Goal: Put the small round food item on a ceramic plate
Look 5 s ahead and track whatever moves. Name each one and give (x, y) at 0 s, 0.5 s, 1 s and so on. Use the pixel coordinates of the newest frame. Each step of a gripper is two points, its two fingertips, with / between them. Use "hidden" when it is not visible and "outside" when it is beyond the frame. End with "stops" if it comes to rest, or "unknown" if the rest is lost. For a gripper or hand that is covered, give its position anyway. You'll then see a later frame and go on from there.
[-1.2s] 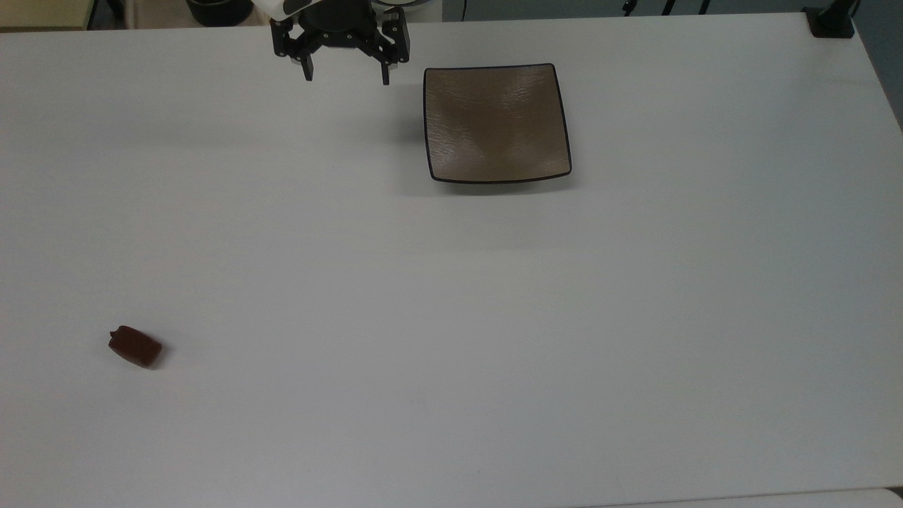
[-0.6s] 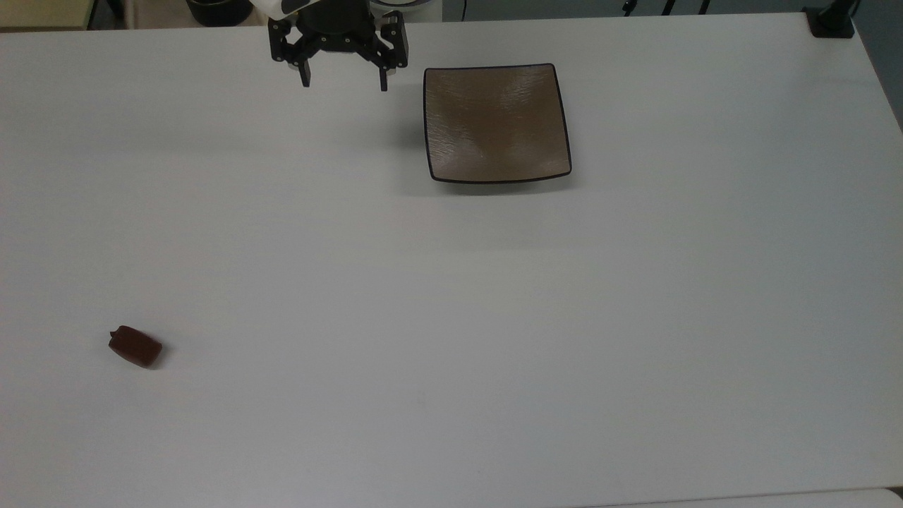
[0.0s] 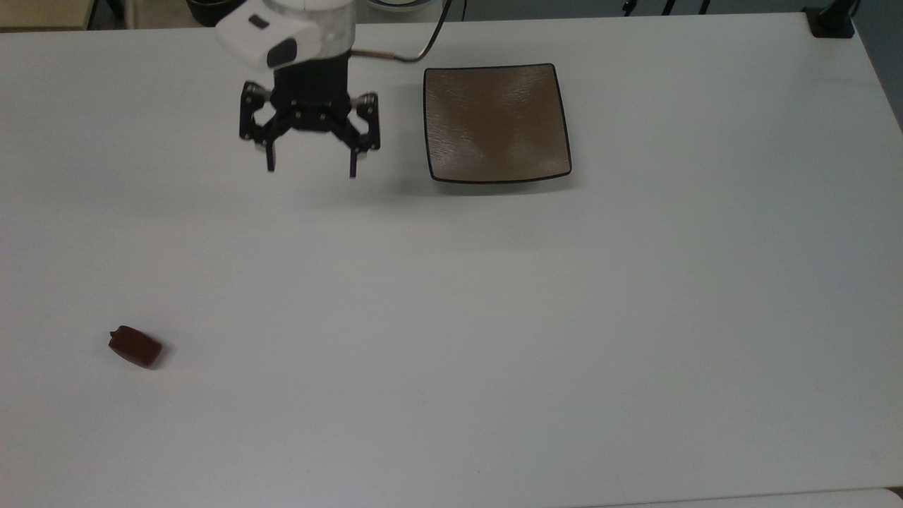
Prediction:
small reddish-brown food item: (135, 346) (135, 346) (135, 346) (135, 346) (137, 346) (146, 350) (176, 338) (235, 307) (351, 233) (476, 152) (497, 135)
gripper: (274, 169)/(348, 174) (166, 255)/(241, 259) (123, 319)/(197, 320) (85, 349)/(161, 352) (102, 364)/(167, 364) (131, 371)/(143, 370) (148, 375)/(160, 376) (218, 333)/(230, 334) (342, 255)/(353, 256) (468, 161)/(485, 162) (464, 142)/(524, 142)

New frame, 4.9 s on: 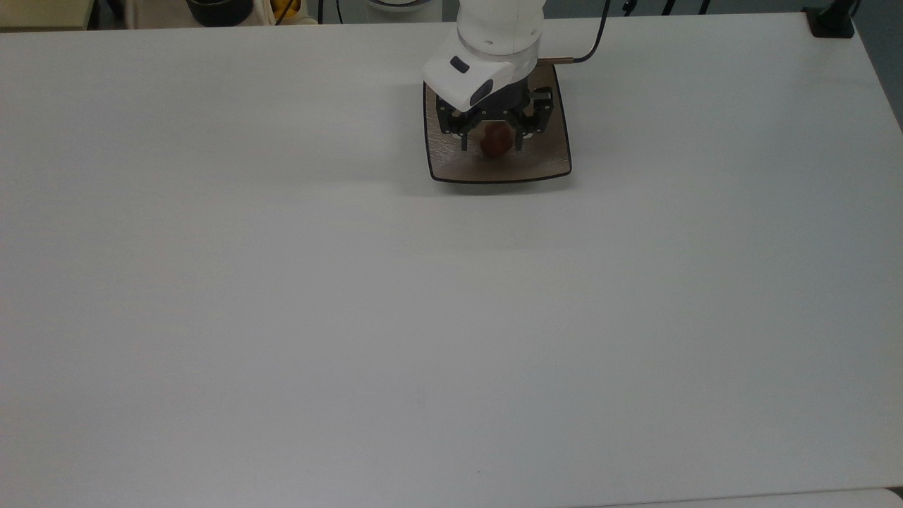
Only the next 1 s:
small reddish-brown food item: (497, 140) (498, 117) (497, 116)
gripper: (467, 144)/(518, 144) (459, 133)/(523, 133) (391, 98)/(459, 98)

